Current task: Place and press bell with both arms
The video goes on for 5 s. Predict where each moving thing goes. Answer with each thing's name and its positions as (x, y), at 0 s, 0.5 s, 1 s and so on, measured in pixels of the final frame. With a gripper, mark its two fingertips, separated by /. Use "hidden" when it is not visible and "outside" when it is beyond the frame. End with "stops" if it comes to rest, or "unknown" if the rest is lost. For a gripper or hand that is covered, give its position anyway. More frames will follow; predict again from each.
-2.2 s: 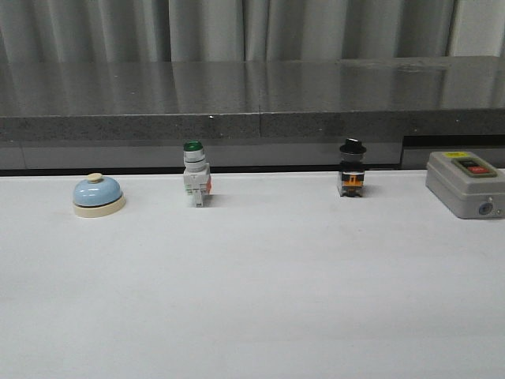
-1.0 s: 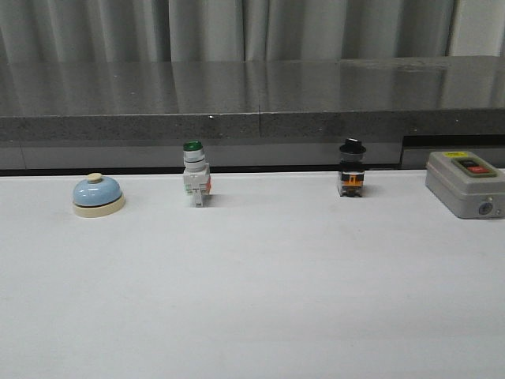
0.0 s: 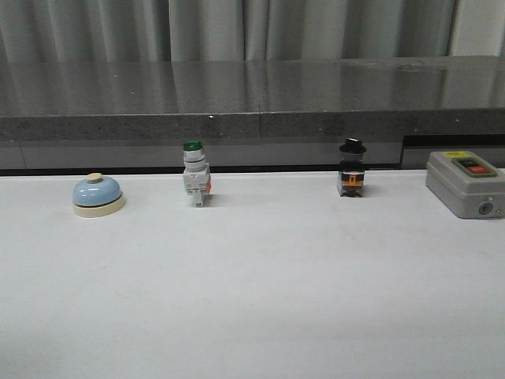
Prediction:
blue bell with cream base: (99, 196) (99, 196) (99, 196) (99, 196) (99, 196) (99, 196) (102, 195) (144, 185) (195, 174) (247, 163) (256, 210)
robot's left gripper: outside outside (21, 130)/(80, 122) (50, 169)/(103, 165) (59, 190)/(109, 189) (80, 200)/(128, 201) (91, 198)/(121, 199) (76, 168)/(107, 170) (111, 92)/(145, 93) (233, 161)/(267, 172) (252, 235)/(284, 254)

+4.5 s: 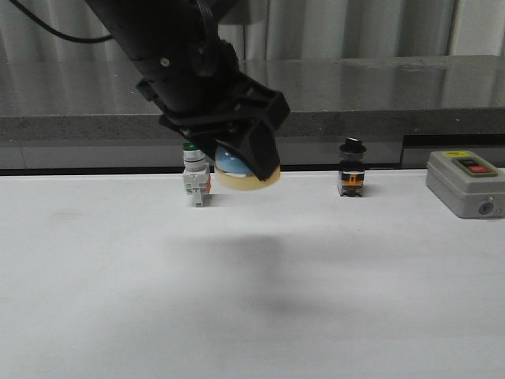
blue bell with cream base: (247, 163) (256, 210) (263, 249) (263, 252) stops
robot's left gripper: (233, 161)/(267, 172) (252, 235)/(284, 254) (249, 244)/(285, 266) (249, 229)/(296, 253) (174, 61)/(225, 58) outside/(17, 21) outside outside outside outside outside

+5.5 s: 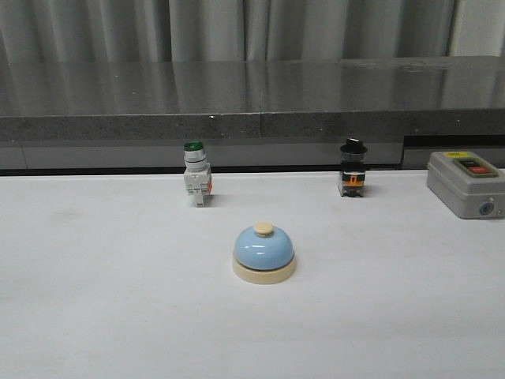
blue bell with cream base: (264, 253) (264, 253) (264, 253) (264, 253) (264, 253) (264, 253) (264, 253) (255, 253) (241, 253) stops
robot's right gripper: outside outside outside outside outside (333, 110)/(333, 110) (274, 183)/(274, 183) (266, 212)/(266, 212) (266, 231)/(266, 231) (292, 85)/(292, 85) (471, 11)/(471, 11)

